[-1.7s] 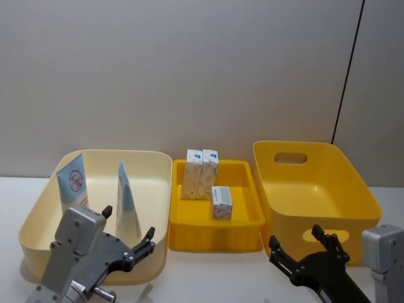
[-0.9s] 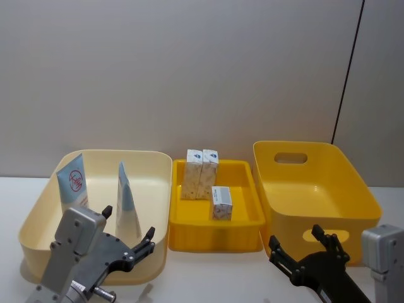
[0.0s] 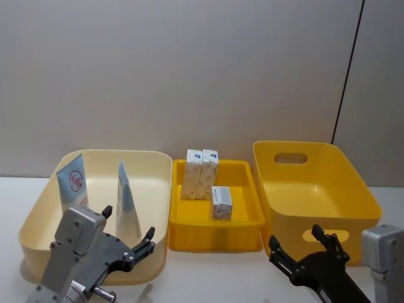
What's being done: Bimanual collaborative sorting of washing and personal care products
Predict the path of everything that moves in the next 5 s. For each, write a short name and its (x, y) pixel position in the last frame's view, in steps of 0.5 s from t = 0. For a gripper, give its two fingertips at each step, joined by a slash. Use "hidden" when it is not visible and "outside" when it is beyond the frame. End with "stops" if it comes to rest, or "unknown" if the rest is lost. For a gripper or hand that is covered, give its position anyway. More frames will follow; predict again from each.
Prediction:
patterned tissue pack: (221, 206) (221, 206) (221, 206) (221, 206) (221, 206) (221, 206) (221, 206) (221, 206) (218, 206) (213, 205) (212, 205)
right gripper: (273, 239)/(316, 227) (252, 229)/(294, 219) (230, 219)/(272, 210) (216, 210)/(257, 203) (213, 204)/(254, 198) (210, 198)/(250, 193) (205, 195)/(244, 191) (199, 196)/(238, 192) (198, 198)/(230, 195) (201, 198)/(224, 196) (202, 198)/(223, 196)

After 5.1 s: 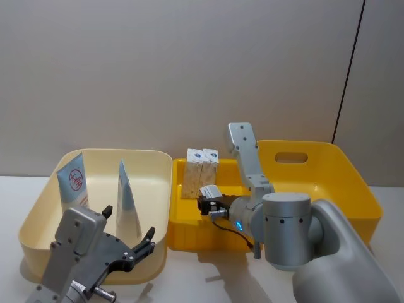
patterned tissue pack: (212, 205) (213, 196) (220, 166) (249, 125) (301, 123) (295, 140) (304, 142) (308, 144) (310, 145) (298, 185) (295, 196)
right gripper: (202, 198)/(223, 196) (203, 187)/(225, 185) (209, 152)/(231, 151) (238, 110)/(262, 110) (289, 109)/(314, 107) (285, 126)/(309, 125) (294, 127)/(317, 126) (297, 128)/(320, 127) (299, 129)/(322, 128) (294, 129)/(330, 129) (291, 129)/(334, 129)

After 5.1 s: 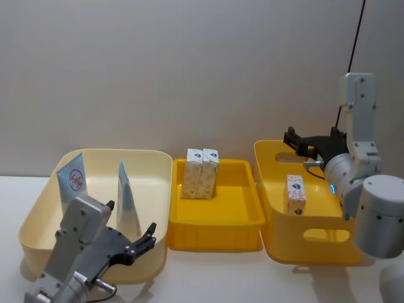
left gripper: (112, 203)/(154, 225) (111, 194)/(152, 216) (107, 189)/(147, 209) (107, 188)/(144, 208) (110, 189)/(146, 209) (114, 195)/(140, 205) (118, 197)/(137, 203) stops

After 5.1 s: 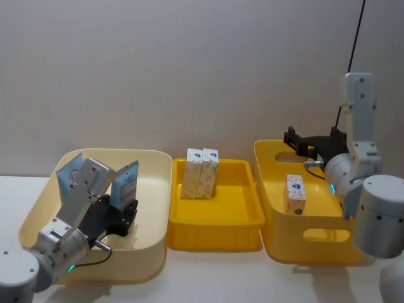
blue and white tube: (123, 208) (124, 207) (129, 196) (134, 185) (140, 173) (145, 160) (150, 144) (153, 132) (154, 129) (153, 131) (152, 133)
left gripper: (119, 198)/(136, 203) (121, 197)/(137, 201) (125, 185)/(142, 190) (129, 173)/(146, 178) (136, 161)/(153, 167) (140, 148)/(157, 154) (145, 131)/(163, 138) (149, 120)/(167, 127) (150, 117)/(168, 124) (149, 119)/(167, 126) (148, 121)/(166, 128)
right gripper: (291, 129)/(334, 129) (291, 129)/(334, 129) (290, 129)/(333, 129) (289, 129)/(332, 128) (274, 131)/(316, 126) (252, 139)/(291, 128) (230, 150)/(267, 134) (201, 163)/(235, 143) (175, 176)/(207, 154) (164, 177)/(196, 155) (152, 177)/(185, 157)

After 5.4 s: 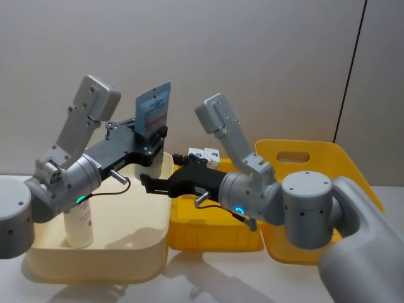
blue and white tube: (151, 134) (152, 136) (153, 137) (153, 138) (153, 138) (153, 138) (153, 139) (153, 139) (192, 125) (230, 110) (278, 99)
left gripper: (147, 122)/(165, 129) (149, 123)/(166, 130) (150, 124)/(168, 131) (151, 125)/(169, 132) (151, 126)/(169, 133) (151, 126)/(169, 133) (148, 123)/(172, 135) (145, 120)/(175, 138) (144, 118)/(177, 139) stops
right gripper: (143, 177)/(175, 158) (135, 180)/(168, 160) (129, 181)/(163, 160) (125, 179)/(158, 159) (126, 174)/(150, 163) (128, 173)/(148, 163) (128, 173)/(148, 163) (128, 172)/(148, 163) (167, 155)/(187, 146) (205, 137)/(226, 130) (253, 127)/(274, 121)

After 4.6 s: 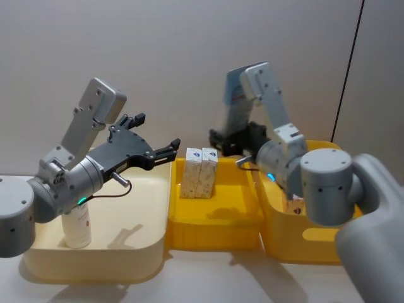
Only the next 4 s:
blue and white tube: (238, 107) (288, 97) (317, 101) (325, 150) (340, 190) (343, 197) stops
right gripper: (213, 134)/(234, 126) (263, 126)/(285, 119) (293, 137)/(314, 129) (303, 155)/(330, 141) (309, 164)/(339, 146) (311, 166)/(342, 148) stops

